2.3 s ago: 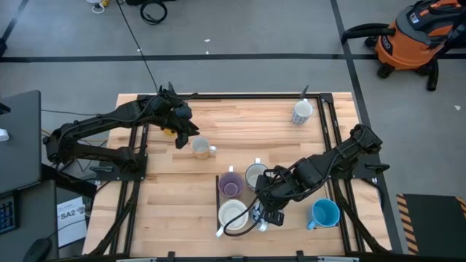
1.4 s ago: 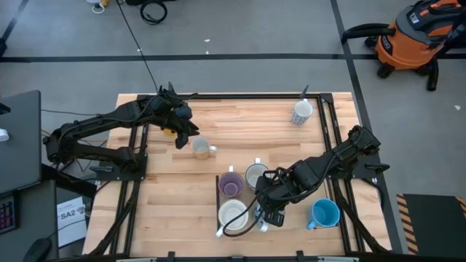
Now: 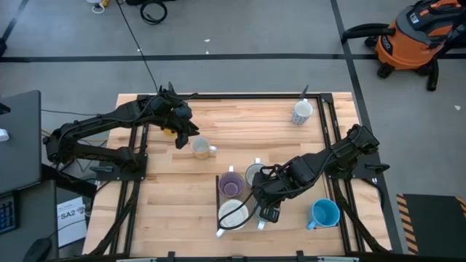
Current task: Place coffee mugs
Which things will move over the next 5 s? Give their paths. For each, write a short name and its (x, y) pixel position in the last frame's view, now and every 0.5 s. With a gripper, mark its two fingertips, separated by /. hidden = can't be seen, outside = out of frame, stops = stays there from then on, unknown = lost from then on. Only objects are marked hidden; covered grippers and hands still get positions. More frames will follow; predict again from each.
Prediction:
robot's left gripper: (199, 129)/(200, 134) (199, 129)/(200, 134) (199, 129)/(200, 134) (199, 129)/(200, 134) (199, 129)/(200, 134) (199, 129)/(200, 134) (199, 129)/(200, 134) (199, 129)/(200, 134) (199, 129)/(200, 133) (188, 118)/(191, 121) (171, 117)/(175, 119)
robot's right gripper: (266, 202)/(267, 198) (265, 203)/(267, 197) (267, 203)/(269, 197) (270, 201)/(272, 195) (285, 196)/(286, 190) (285, 207)/(285, 201) (276, 214)/(277, 207) (279, 217)/(280, 210) (295, 202)/(296, 196) (287, 183)/(288, 177) (280, 172)/(281, 167)

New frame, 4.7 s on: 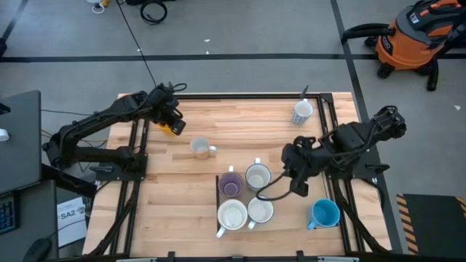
yellow mug: (167, 124) (167, 124) (167, 124) (168, 124) (169, 124) (184, 111) (210, 90) (231, 109) (237, 128) (239, 134) (241, 137)
robot's left gripper: (179, 120)/(182, 122) (172, 117)/(176, 119) (174, 121)/(178, 123) (172, 120)/(176, 122) (174, 123)/(177, 126) (179, 121)/(179, 122) (209, 94)/(210, 95) (232, 115)/(232, 116) (234, 131)/(234, 132) (238, 136)/(238, 137) (240, 144)/(241, 145)
robot's right gripper: (284, 176)/(285, 170) (279, 171)/(280, 165) (279, 170)/(280, 165) (279, 170)/(280, 165) (279, 170)/(280, 165) (279, 170)/(279, 164) (276, 160)/(276, 154) (275, 153)/(275, 148) (275, 153)/(275, 148) (288, 154)/(288, 148) (300, 142)/(300, 136)

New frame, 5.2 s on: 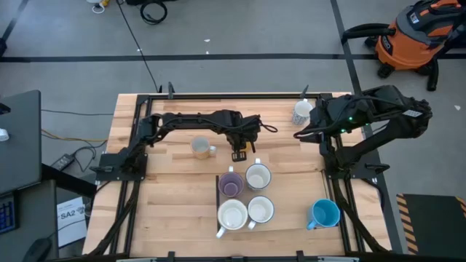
robot's left gripper: (241, 145)/(242, 146) (243, 144)/(243, 147) (243, 143)/(243, 150) (246, 135)/(246, 143) (218, 134)/(217, 141) (200, 143)/(200, 150) (201, 141)/(201, 148) stops
robot's right gripper: (300, 142)/(300, 136) (298, 143)/(297, 137) (298, 144)/(297, 138) (297, 142)/(296, 136) (283, 144)/(282, 138) (260, 138)/(259, 132) (250, 145)/(248, 140) (250, 149)/(248, 144) (251, 150)/(249, 145) (255, 139)/(253, 133) (255, 141)/(253, 136)

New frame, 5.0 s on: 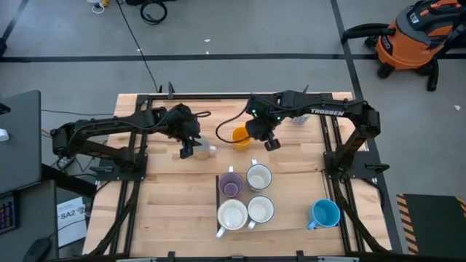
robot's right gripper: (255, 141)/(253, 136) (251, 146)/(248, 142) (251, 148)/(248, 144) (250, 148)/(247, 144) (250, 151)/(247, 147) (252, 153)/(250, 150) (251, 152)/(251, 151) (252, 149)/(252, 149) (250, 141)/(248, 138) (248, 147)/(245, 141) (250, 148)/(247, 143)

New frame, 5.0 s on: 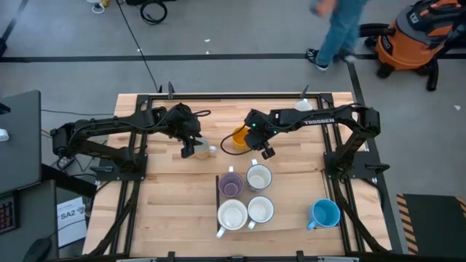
yellow mug: (243, 138) (246, 139) (249, 138) (259, 133) (269, 129) (281, 132) (296, 148) (304, 168) (310, 183) (314, 185) (316, 185)
robot's right gripper: (250, 148)/(247, 143) (252, 148)/(249, 143) (251, 146)/(251, 145) (250, 146)/(250, 145) (258, 140)/(257, 139) (284, 133)/(284, 132) (298, 149)/(298, 148) (302, 172)/(303, 171) (306, 190)/(306, 188) (313, 189)/(313, 188) (313, 190)/(313, 189)

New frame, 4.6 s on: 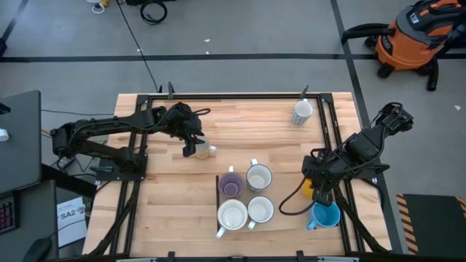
robot's left gripper: (204, 136)/(205, 142) (204, 136)/(205, 142) (204, 136)/(205, 142) (204, 136)/(205, 142) (204, 136)/(205, 142) (204, 136)/(205, 142) (204, 135)/(205, 142) (185, 129)/(190, 134) (183, 132)/(189, 136) (186, 139)/(192, 142) (188, 143)/(194, 147)
robot's right gripper: (312, 189)/(312, 187) (314, 192)/(314, 191) (315, 196)/(315, 194) (316, 198)/(316, 194) (317, 200)/(317, 194) (319, 196)/(319, 191) (304, 167)/(305, 161) (285, 154)/(286, 148) (274, 145)/(275, 139) stops

